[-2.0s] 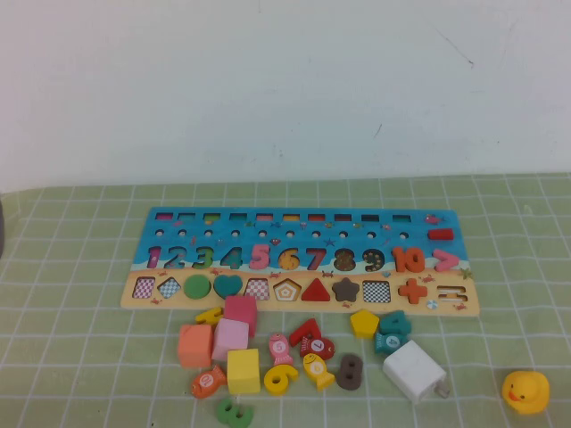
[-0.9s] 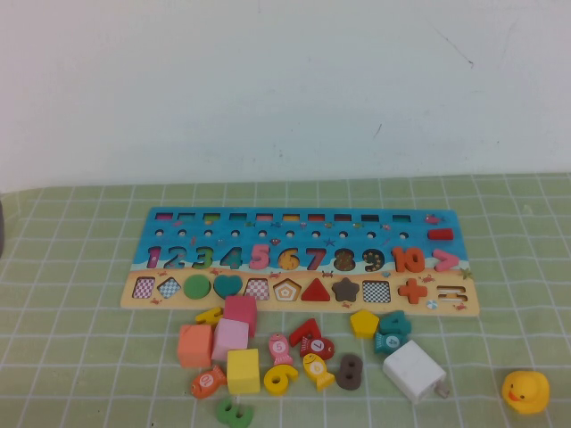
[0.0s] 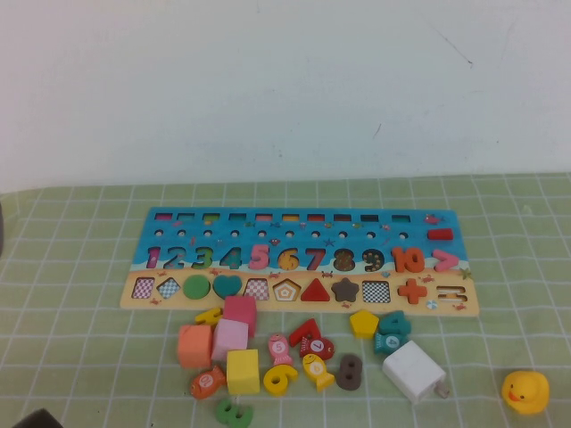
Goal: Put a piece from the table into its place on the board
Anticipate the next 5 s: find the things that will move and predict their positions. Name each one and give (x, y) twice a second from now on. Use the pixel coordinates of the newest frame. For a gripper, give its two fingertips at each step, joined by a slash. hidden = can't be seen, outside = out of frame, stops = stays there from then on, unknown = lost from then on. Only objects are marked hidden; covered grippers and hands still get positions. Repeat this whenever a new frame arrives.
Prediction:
yellow number 6: (280, 379) (280, 379) (280, 379) hidden hidden (278, 380) hidden hidden hidden hidden (289, 246)
yellow cube: (244, 371) (244, 371) (244, 371) (244, 371) (240, 371) (236, 372) (234, 373) (230, 377) (227, 382) stops
light pink cube: (230, 340) (230, 340) (230, 340) (230, 340) (225, 340) (221, 340) (216, 342) stops
orange cube: (195, 345) (195, 345) (195, 345) (195, 345) (191, 344) (186, 342) stops
orange fish piece: (208, 382) (208, 382) hidden (208, 382) (206, 383) (204, 385) (203, 386) (198, 389) (192, 396) stops
robot's left gripper: outside (82, 354)/(82, 354) (212, 347)/(212, 347) (255, 366)/(276, 394) (282, 363)/(311, 398) (258, 359)/(285, 388) (262, 371)/(286, 402) (262, 382)/(276, 398) (274, 298)/(294, 311) (287, 239)/(308, 245) (287, 254)/(307, 258)

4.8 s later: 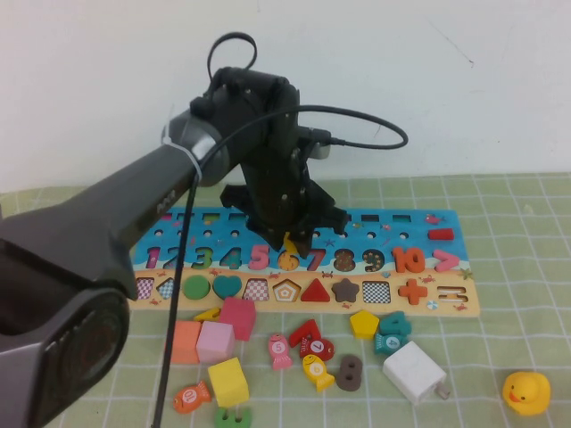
yellow number 6: (289, 243) (289, 251) (288, 259) (287, 261) (285, 260) stops
robot's left gripper: (283, 248)/(303, 253) (279, 264)/(299, 267) (281, 266)/(300, 269) (277, 268)/(299, 271) (273, 266)/(296, 270) (277, 253)/(300, 255) (288, 247)/(294, 248) (295, 242)/(295, 242) (306, 246)/(306, 246) (305, 252)/(305, 252) (305, 223)/(305, 223)

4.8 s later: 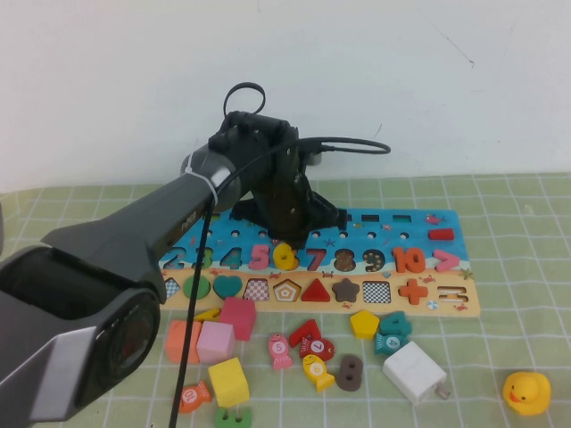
robot's left gripper: (302, 245)/(302, 245) (272, 225)/(272, 225) (266, 247)/(266, 247) (269, 255)/(269, 255) (273, 258)/(273, 258) (253, 143)/(253, 143) (199, 189)/(199, 189) outside outside outside outside

